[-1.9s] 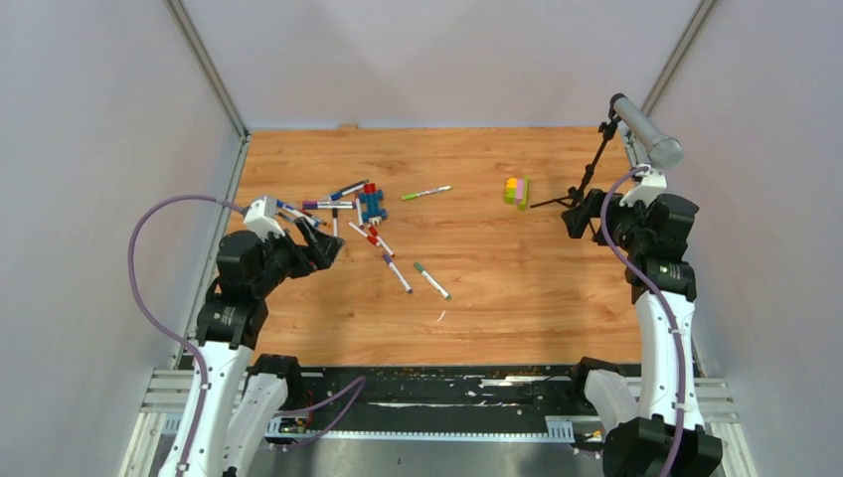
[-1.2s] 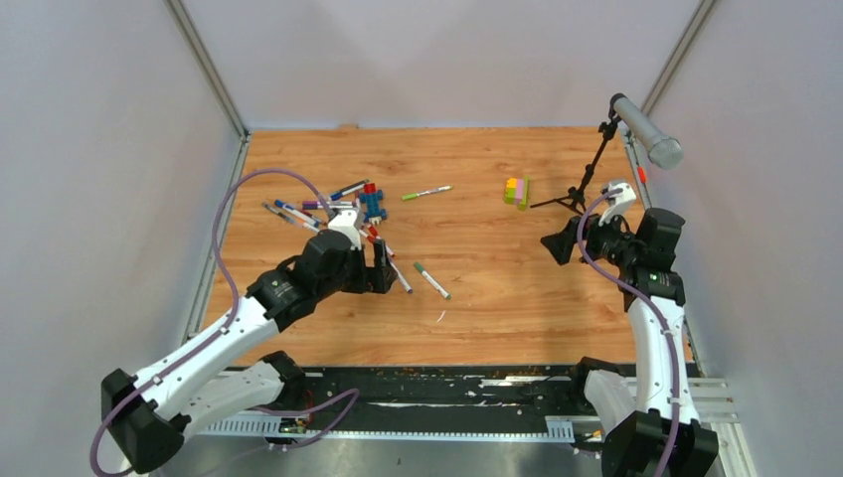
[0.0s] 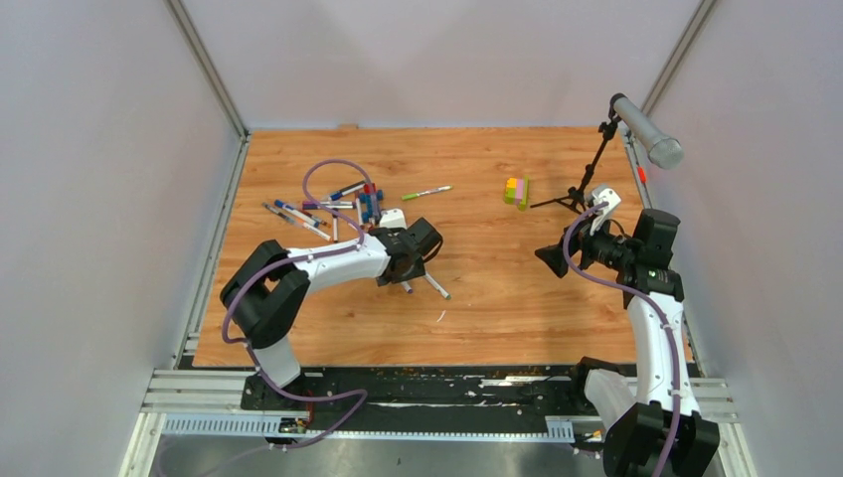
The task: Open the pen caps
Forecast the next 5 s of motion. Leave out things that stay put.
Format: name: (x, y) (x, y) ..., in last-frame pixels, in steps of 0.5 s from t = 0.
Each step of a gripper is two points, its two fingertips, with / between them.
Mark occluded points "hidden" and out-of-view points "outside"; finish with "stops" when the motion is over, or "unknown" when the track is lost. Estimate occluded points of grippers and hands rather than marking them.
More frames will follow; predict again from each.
white marker body with purple end: (399, 277) (399, 277) (397, 282) (404, 278) (430, 261) (472, 241) (489, 244) (493, 246) (489, 258) (487, 266) (488, 266)
purple pen cap: hidden hidden hidden hidden (428, 235) (470, 213) (488, 216) (491, 220) (487, 234) (485, 244) (484, 244)
robot's left gripper: (388, 277)/(412, 271) (395, 278)/(407, 275) (399, 278)/(399, 278) (398, 279)/(398, 279) (428, 260)/(428, 260) (472, 244)/(472, 244) (491, 247)/(491, 247) (493, 249)/(494, 250) (463, 229)/(480, 237) (484, 232)/(494, 238) (492, 240)/(492, 240)
robot's right gripper: (536, 250)/(562, 229) (536, 250)/(562, 229) (537, 251)/(563, 229) (531, 256)/(554, 232) (505, 269)/(515, 247) (492, 272)/(495, 253) (486, 272)/(487, 257) (484, 264)/(484, 263) (482, 278)/(482, 276) (481, 285)/(481, 282) (481, 286)/(480, 283)

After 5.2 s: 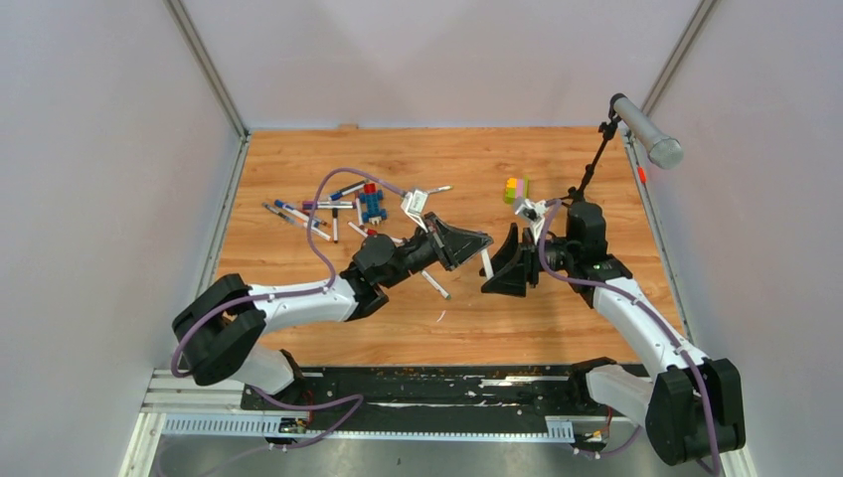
white marker body with purple end: (489, 266) (494, 266) (494, 266) (487, 262) (495, 265) (505, 258) (513, 255) (510, 258) stops
purple pen cap: (483, 244) (489, 245) (487, 242) (461, 212) (401, 174) hidden hidden hidden hidden hidden hidden
robot's left gripper: (491, 238)/(491, 238) (498, 240)/(498, 240) (492, 234)/(492, 234) (481, 222)/(481, 222) (399, 152)/(399, 152) (384, 236)/(384, 236) (365, 274)/(365, 274) (357, 282)/(357, 282) (353, 276)/(361, 274) (338, 281)/(365, 275) (359, 277)/(383, 263)
robot's right gripper: (481, 287)/(478, 273) (482, 274)/(482, 266) (481, 270)/(481, 268) (474, 262)/(474, 259) (476, 281)/(476, 278) (504, 255)/(506, 252) (508, 258)/(511, 257) (504, 261)/(508, 260) (501, 260)/(510, 258) (502, 256)/(516, 250) (493, 269)/(506, 254)

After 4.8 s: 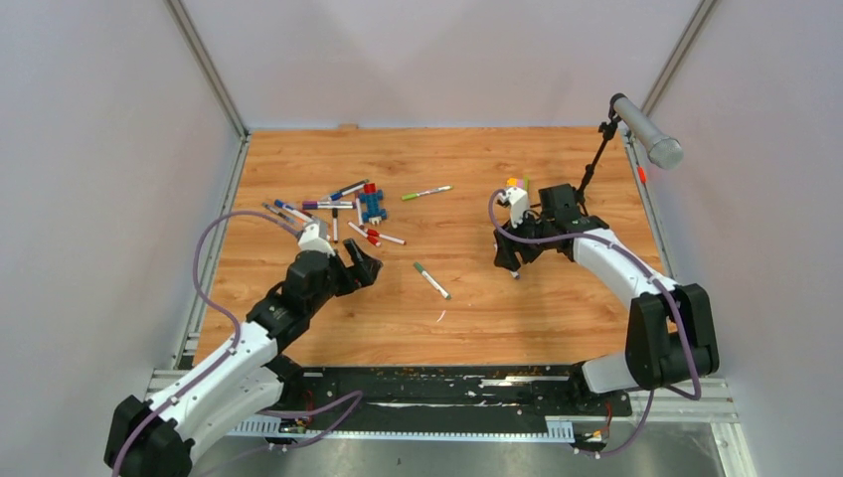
white marker body with green end: (435, 283) (435, 283) (435, 283) (435, 283) (435, 283) (435, 283) (434, 283) (433, 278) (457, 263) (474, 250) (480, 254)
green pen cap: (419, 268) (419, 268) (419, 268) (419, 268) hidden hidden hidden hidden (457, 235) (467, 228) (470, 231)
robot's left gripper: (350, 271)/(379, 262) (379, 261)/(408, 244) (394, 268)/(424, 254) (409, 270)/(434, 259) (411, 274)/(429, 265) (418, 271)/(429, 266) (420, 270)/(427, 267) (425, 266)/(425, 266) (451, 242)/(451, 242) (472, 230)/(472, 230) (472, 235)/(472, 235)
robot's right gripper: (495, 263)/(510, 250) (494, 271)/(506, 255) (494, 269)/(506, 254) (494, 270)/(506, 254) (494, 269)/(506, 254) (494, 269)/(506, 254) (494, 269)/(506, 254) (488, 272)/(498, 256) (466, 284)/(469, 267) (464, 275)/(471, 261) (469, 258)/(470, 257)

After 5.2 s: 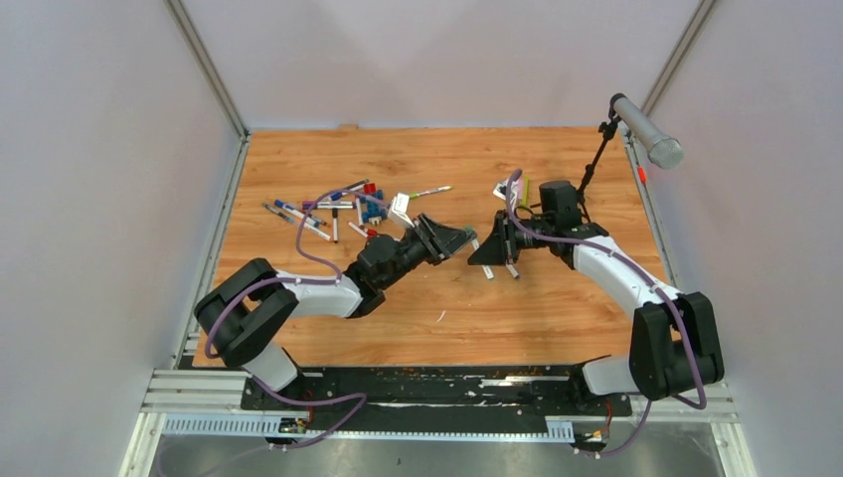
white marker body with green end: (482, 257) (481, 262) (481, 262) (476, 271) (474, 275) (492, 266) (513, 258) (523, 257) (522, 260) (518, 265) (518, 266)
green pen cap: (470, 233) (469, 241) (470, 241) (428, 199) (388, 182) hidden hidden hidden hidden hidden hidden
robot's left gripper: (469, 236)/(475, 232) (466, 230)/(473, 229) (473, 236)/(475, 236) (438, 195)/(438, 195) (387, 175)/(387, 175) (357, 230)/(357, 230) (360, 266)/(360, 266) (362, 269)/(362, 269) stops
robot's right gripper: (468, 260)/(469, 259) (468, 269)/(468, 267) (467, 267)/(467, 266) (461, 271)/(461, 270) (461, 281)/(461, 279) (480, 269)/(482, 266) (506, 259)/(508, 257) (515, 261)/(518, 259) (516, 263)/(519, 262) (514, 265)/(520, 262) (510, 261)/(518, 255)

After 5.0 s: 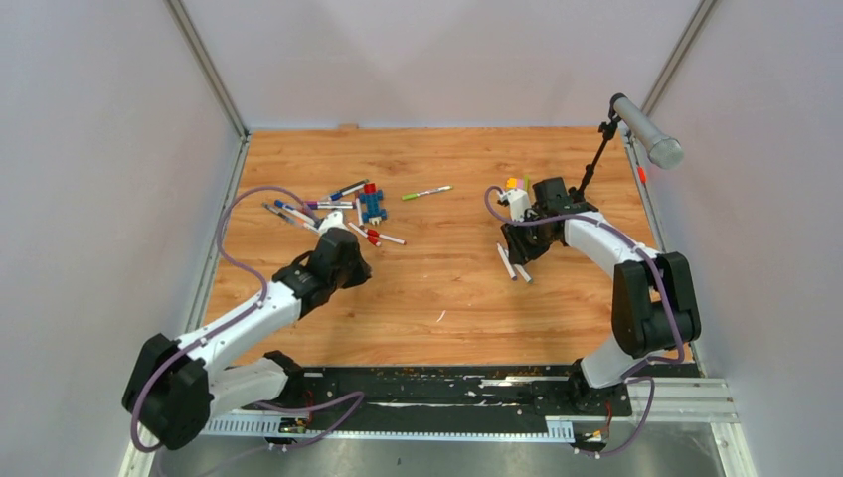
white marker body with brown end: hidden (335, 227) (335, 227) hidden (335, 227) (335, 227) (335, 227) (335, 227) (356, 237) (383, 250) (429, 253)
dark brown pen cap: (335, 213) (335, 213) (335, 213) (335, 213) hidden hidden hidden hidden hidden (383, 231) (426, 231)
robot's left gripper: (367, 269)/(367, 269) (366, 272)/(368, 272) (365, 275)/(370, 274) (361, 269)/(373, 267) (339, 237)/(369, 237) (333, 218)/(354, 219) (330, 222)/(343, 222) (335, 222)/(337, 222) (335, 230)/(335, 230) (381, 242)/(381, 242) (435, 242)/(435, 242)
robot's right gripper: (511, 262)/(518, 256) (509, 259)/(516, 254) (509, 259)/(516, 253) (508, 259)/(516, 254) (508, 260)/(515, 254) (507, 260)/(514, 254) (507, 260)/(514, 254) (507, 260)/(514, 254) (504, 258)/(511, 252) (489, 263)/(493, 253) (481, 285)/(479, 269)

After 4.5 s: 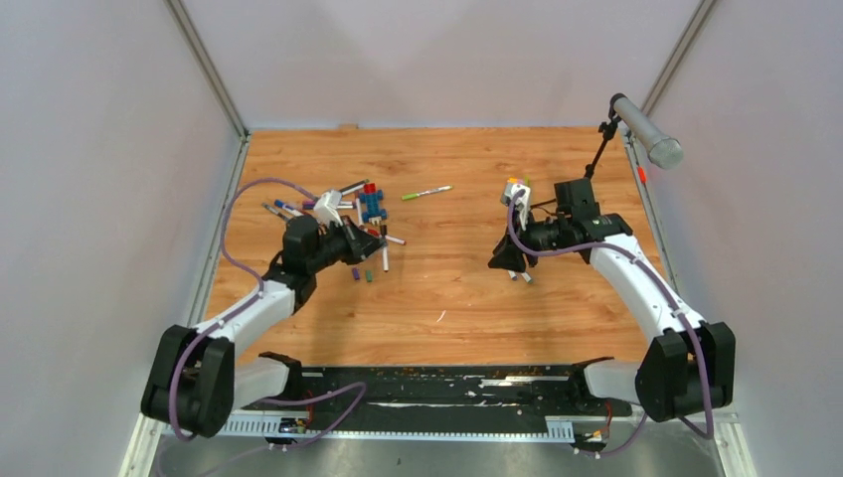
white marker body with brown end: (385, 250) (431, 253) (469, 257) (472, 260) (474, 263) (473, 268) (464, 276) (456, 284) (467, 278) (486, 265) (522, 249)
dark brown pen cap: (383, 231) (428, 231) (465, 234) (467, 238) (469, 242) (458, 231) (427, 198) (395, 165) hidden hidden hidden
robot's left gripper: (385, 242)/(385, 242) (437, 242)/(437, 242) (469, 246)/(469, 246) (476, 250)/(476, 250) (474, 247)/(481, 250) (474, 244)/(480, 247) (472, 241)/(472, 241) (420, 174)/(420, 174) (361, 175)/(361, 175) (366, 236)/(366, 236) (377, 261)/(377, 261)
robot's right gripper: (489, 264)/(492, 254) (481, 285)/(478, 269) (472, 284)/(471, 270) (468, 274)/(468, 273) (468, 275)/(468, 274) (467, 282)/(467, 281) (465, 284)/(465, 282) (451, 287)/(451, 285) (456, 292)/(456, 290) (487, 277)/(488, 275) (527, 260)/(529, 259)

